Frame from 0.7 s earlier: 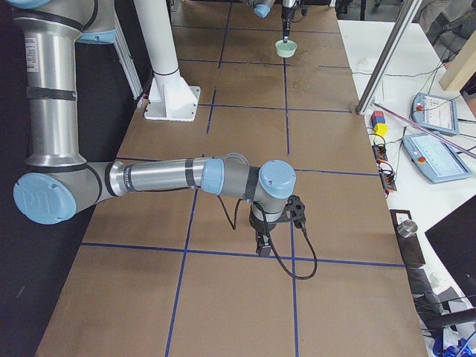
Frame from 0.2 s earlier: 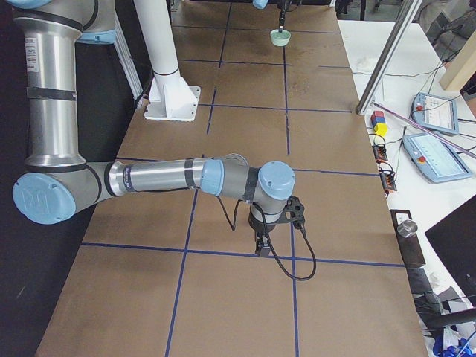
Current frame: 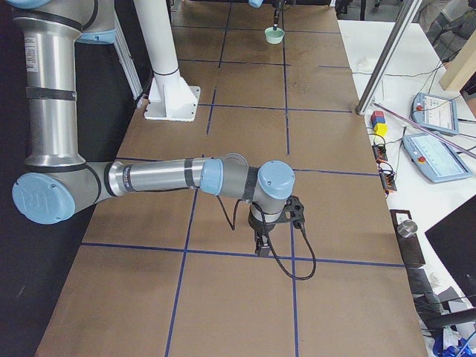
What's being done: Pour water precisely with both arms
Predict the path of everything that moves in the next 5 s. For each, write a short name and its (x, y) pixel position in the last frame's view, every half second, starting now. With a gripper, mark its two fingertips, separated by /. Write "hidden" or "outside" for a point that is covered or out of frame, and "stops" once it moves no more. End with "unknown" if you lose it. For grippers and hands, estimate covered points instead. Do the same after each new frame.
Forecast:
pale green bowl: (274, 36) (272, 36) (269, 37) (268, 39) (268, 40) (267, 42) stops
robot's left gripper: (272, 35)/(272, 35) (265, 34)/(265, 34) (266, 37)/(266, 37) (265, 38)/(265, 38) (264, 41)/(264, 41) (264, 43)/(264, 43) (266, 42)/(266, 44) (268, 37)/(268, 41) (273, 22)/(271, 27) (273, 5)/(271, 11) outside/(267, 1)

